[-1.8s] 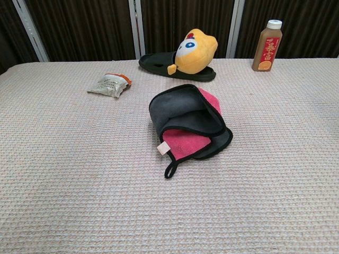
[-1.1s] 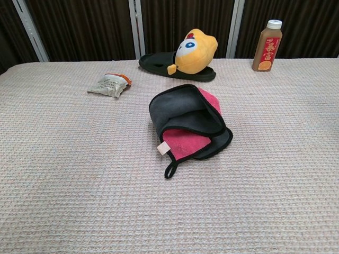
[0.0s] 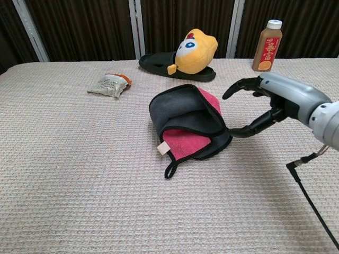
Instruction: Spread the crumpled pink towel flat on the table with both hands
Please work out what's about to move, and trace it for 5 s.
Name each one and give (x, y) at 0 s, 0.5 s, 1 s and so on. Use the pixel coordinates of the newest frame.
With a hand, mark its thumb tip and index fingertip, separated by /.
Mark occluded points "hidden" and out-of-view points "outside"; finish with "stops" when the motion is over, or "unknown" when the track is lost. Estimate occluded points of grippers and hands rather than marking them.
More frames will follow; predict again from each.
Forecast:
pink and grey towel: (189, 123) (188, 122) (190, 121) (191, 120) (190, 94) (198, 71) (191, 68) (197, 66) (201, 66) stops
left robot hand: outside outside outside outside outside (10, 122)/(13, 52) (74, 85)/(66, 28) (112, 88)/(117, 52) (129, 72)/(136, 46) (153, 83)/(166, 55) (165, 91)/(175, 60)
right robot hand: (228, 132)/(223, 98) (216, 123)/(217, 107) (220, 113)/(222, 105) (221, 111)/(222, 103) (210, 33)/(212, 26) outside outside outside outside outside outside

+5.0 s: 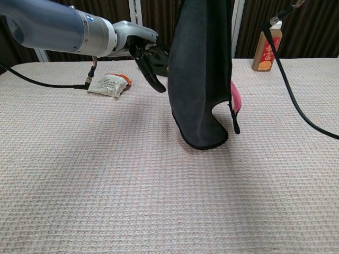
pink and grey towel: (201, 66) (200, 67) (199, 67) (199, 66) (198, 65) (197, 65) (198, 63) (202, 58) (203, 55) (203, 49) (203, 53)
left robot hand: (165, 91)/(175, 60) (169, 99)/(176, 71) (162, 103)/(170, 76) (159, 98)/(166, 79) (157, 99)/(162, 80) (155, 99)/(151, 85) (153, 93)/(146, 82) (144, 59)/(140, 47) (135, 25)/(135, 14) (143, 17)/(141, 7) (149, 28)/(146, 16)

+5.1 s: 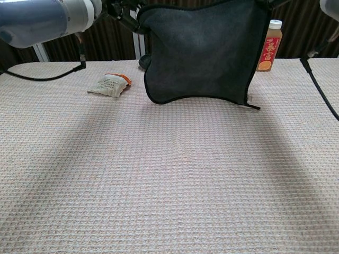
pink and grey towel: (203, 54) (199, 87) (192, 106) (190, 121) (186, 132) (184, 139) (183, 156) stops
left robot hand: (149, 30)/(147, 19) (130, 84)/(127, 70) (124, 106)/(121, 93) (117, 122)/(115, 109) (111, 138)/(110, 125) (110, 154)/(110, 141) (100, 183)/(127, 123) (86, 174)/(120, 114) (103, 152)/(130, 117) (110, 142)/(132, 122) (102, 140)/(125, 120)
right robot hand: (257, 3)/(260, 0) (263, 66)/(267, 60) (257, 100)/(261, 94) (254, 124)/(259, 119) (251, 144)/(256, 140) (248, 160)/(252, 156) (262, 177)/(246, 129) (294, 157)/(281, 102) (309, 138)/(299, 84) (315, 129)/(306, 74) (312, 130)/(304, 74)

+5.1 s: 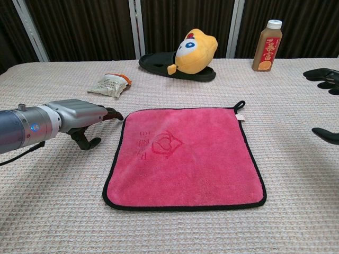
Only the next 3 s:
left robot hand: (101, 139)/(123, 119) (112, 131)/(133, 111) (120, 142)/(143, 122) (112, 140)/(134, 118) (114, 148)/(139, 114) (86, 134)/(102, 78) outside
right robot hand: (312, 130)/(304, 74) (313, 128)/(305, 72) (316, 122)/(310, 66) (315, 121)/(308, 65) (314, 122)/(307, 66) (322, 130)/(311, 73) outside

